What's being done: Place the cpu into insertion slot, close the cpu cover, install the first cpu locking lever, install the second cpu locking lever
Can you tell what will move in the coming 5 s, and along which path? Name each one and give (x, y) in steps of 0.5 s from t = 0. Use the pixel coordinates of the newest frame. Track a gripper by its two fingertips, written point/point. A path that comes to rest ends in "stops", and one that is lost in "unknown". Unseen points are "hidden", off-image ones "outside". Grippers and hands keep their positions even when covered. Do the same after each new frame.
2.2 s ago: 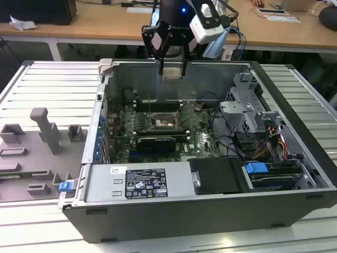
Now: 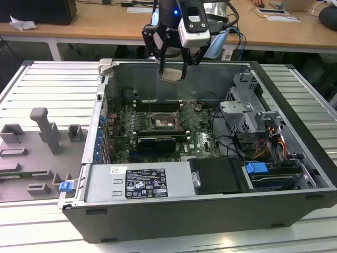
silver square CPU: (172, 75) (171, 76) (171, 76) (171, 76) (171, 77) (171, 78) (171, 78) (171, 79) (171, 80) stops
gripper: (182, 78)/(164, 74) (182, 79)/(164, 74) (182, 79)/(164, 74) (182, 80)/(165, 74) (182, 80)/(165, 74) (182, 81)/(166, 75) (181, 82)/(166, 75) (181, 84)/(167, 76) (181, 86)/(167, 77) stops

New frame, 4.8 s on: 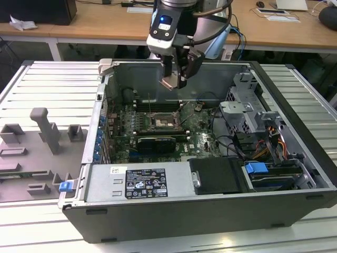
silver square CPU: (171, 82) (171, 83) (171, 84) (171, 85) (172, 86) (172, 89) (172, 91) (173, 93) (172, 95) (172, 98) (171, 101)
gripper: (180, 88)/(168, 78) (180, 89)/(169, 79) (180, 90)/(170, 80) (179, 92)/(171, 81) (178, 93)/(172, 82) (177, 96)/(173, 84) (176, 99)/(173, 88) (176, 101)/(174, 90) (176, 103)/(173, 91) (175, 106)/(172, 94) (173, 109)/(171, 98)

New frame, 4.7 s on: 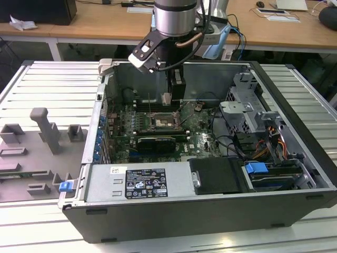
silver square CPU: (172, 99) (170, 103) (169, 106) (168, 108) (168, 112) (167, 113) (166, 114) (166, 114) (165, 115) (165, 116) (165, 117)
gripper: (175, 107)/(172, 95) (173, 111)/(171, 99) (172, 115)/(170, 103) (171, 118)/(169, 106) (170, 121)/(168, 109) (169, 121)/(167, 110) (169, 122)/(167, 111) (169, 123)/(167, 112) (167, 122)/(165, 111) (167, 124)/(165, 113) (167, 126)/(165, 115)

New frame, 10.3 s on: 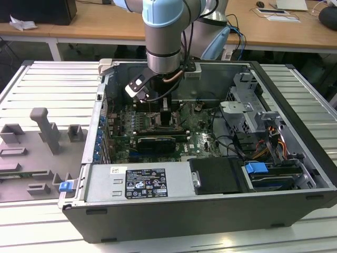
gripper: (166, 125)/(165, 115) (165, 119)/(165, 118) (165, 118)/(165, 117) (165, 117)/(165, 117) (165, 115)/(165, 115) (166, 111)/(166, 111) (166, 110)/(166, 110) (167, 111)/(167, 111) (167, 108)/(167, 108) (172, 107)/(172, 107) (178, 107)/(178, 107)

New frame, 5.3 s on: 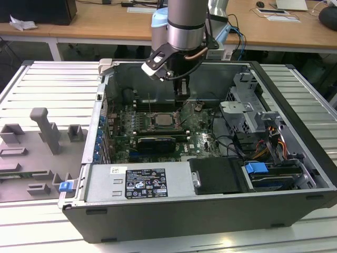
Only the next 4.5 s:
gripper: (179, 106)/(179, 106) (186, 106)/(186, 106) (190, 105)/(190, 105) (195, 105)/(195, 105) (197, 105)/(197, 105) (198, 106)/(198, 106) (197, 108)/(197, 108) (195, 108)/(195, 108) (192, 108)/(192, 108) (187, 109)/(187, 109)

